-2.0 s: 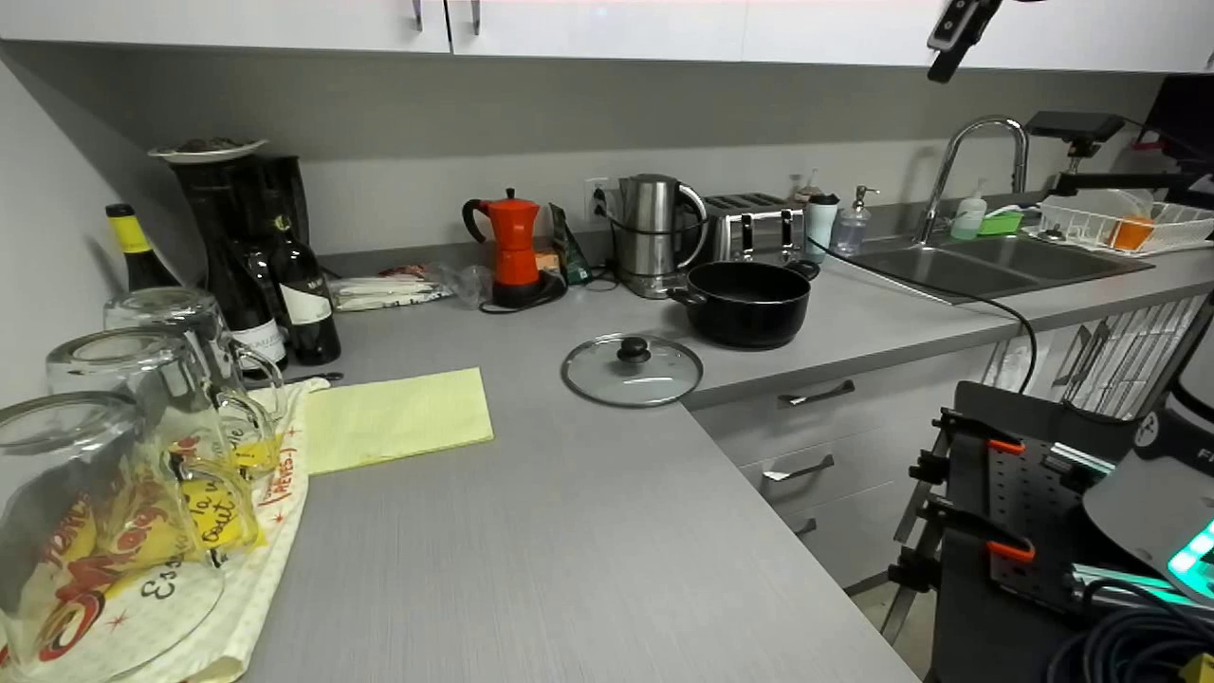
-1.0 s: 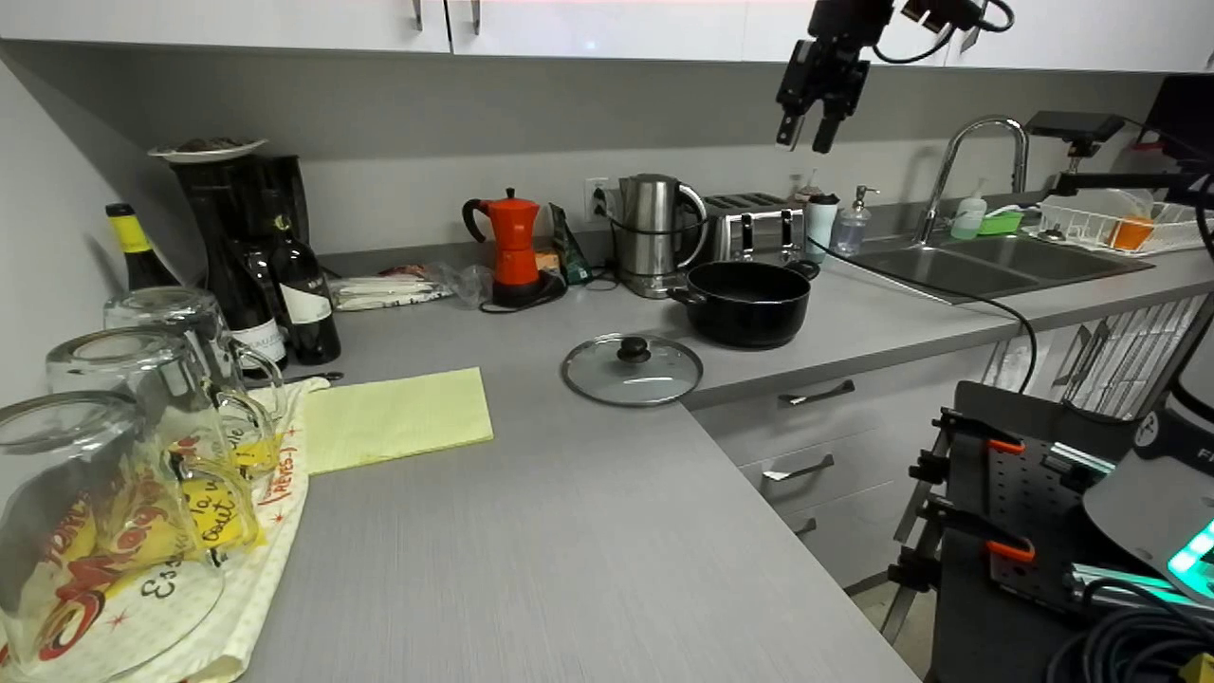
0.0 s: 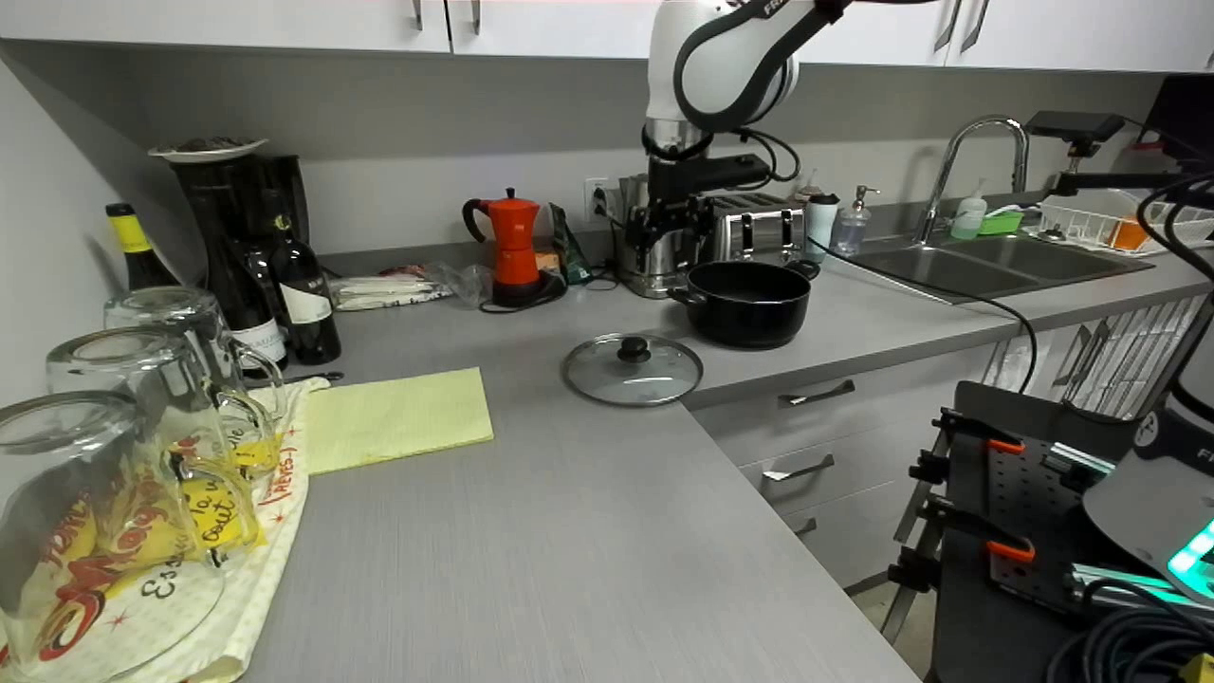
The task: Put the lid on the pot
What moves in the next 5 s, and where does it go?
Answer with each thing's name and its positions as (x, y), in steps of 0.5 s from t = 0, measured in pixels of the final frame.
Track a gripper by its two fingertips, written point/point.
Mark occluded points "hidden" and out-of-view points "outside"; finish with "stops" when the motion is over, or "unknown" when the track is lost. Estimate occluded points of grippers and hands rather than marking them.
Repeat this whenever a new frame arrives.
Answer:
glass lid with black knob: (632, 368) (632, 368) (632, 368) (632, 368) (632, 368) (632, 368) (626, 368) (621, 370) (634, 336) (649, 301) (684, 284)
black robot gripper: (637, 266)/(685, 268) (623, 293)/(671, 290) (609, 321)/(656, 312) (603, 339)/(652, 330) (603, 353)/(652, 344) (605, 358)/(654, 347) (613, 357)/(643, 351) (611, 357)/(638, 351) (624, 321)/(650, 316) (640, 283)/(664, 280) (673, 266)/(700, 264)

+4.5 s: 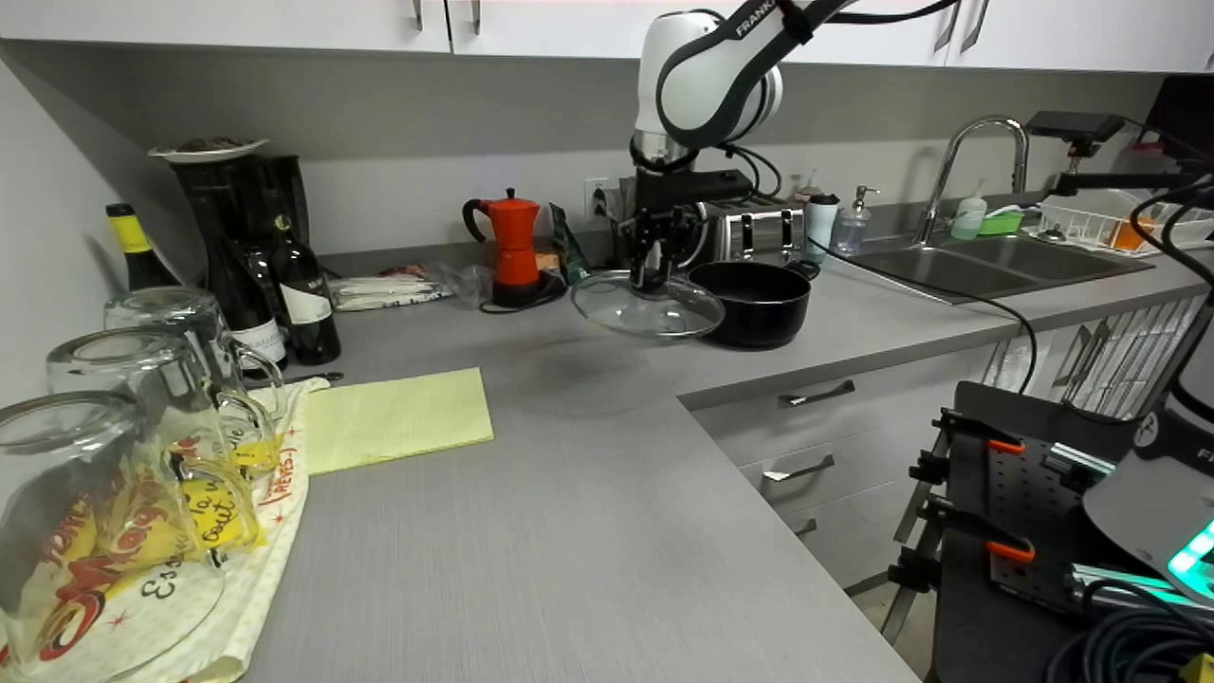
glass lid with black knob: (647, 302) (682, 285) (717, 268) (749, 253) (748, 258) (747, 264) (745, 268) stops
black robot gripper: (637, 285)/(662, 281) (670, 267)/(698, 265) (703, 250)/(733, 250) (734, 234)/(766, 236) (732, 239)/(763, 241) (730, 245)/(759, 246) (728, 249)/(756, 251) (726, 254)/(755, 256) stops

